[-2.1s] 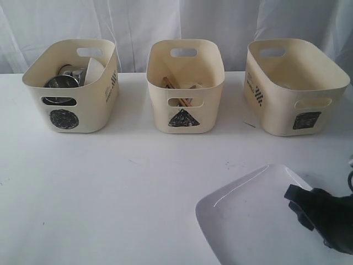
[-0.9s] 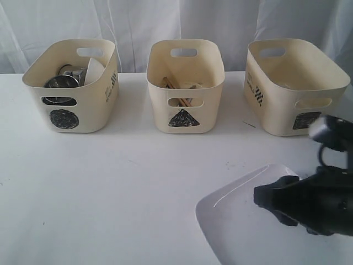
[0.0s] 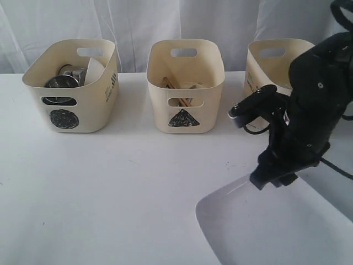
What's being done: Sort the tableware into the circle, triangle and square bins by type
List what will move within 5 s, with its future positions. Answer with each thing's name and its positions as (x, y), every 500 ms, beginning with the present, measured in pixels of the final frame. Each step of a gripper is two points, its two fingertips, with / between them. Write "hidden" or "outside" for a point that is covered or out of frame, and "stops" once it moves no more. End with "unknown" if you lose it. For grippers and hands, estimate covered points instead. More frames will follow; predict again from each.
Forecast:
white square plate: (279, 231) (279, 231) (279, 231) (279, 231) (275, 232) (261, 234) (252, 222) (260, 196) (269, 171) (283, 121) (303, 56)
robot's right gripper: (272, 183)/(294, 164) (306, 195)/(328, 181) (313, 193)/(335, 181) (307, 202)/(328, 194) (297, 218)/(316, 211) (299, 217)/(304, 216) (289, 194)/(291, 194) (302, 154)/(304, 153) (315, 136)/(316, 136) (343, 97)/(345, 97) outside

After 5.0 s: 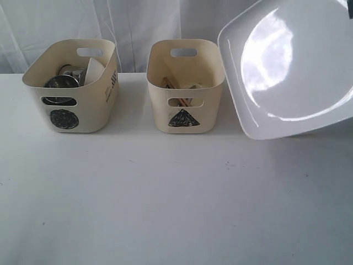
white square plate: (303, 56) (325, 19) (338, 0) (332, 6) (326, 27) (320, 49) (315, 58) (312, 66) (309, 71) stops
robot's right gripper: outside outside outside outside outside (345, 8)/(347, 7) (336, 18)/(338, 18) (329, 9)/(348, 5) outside outside outside

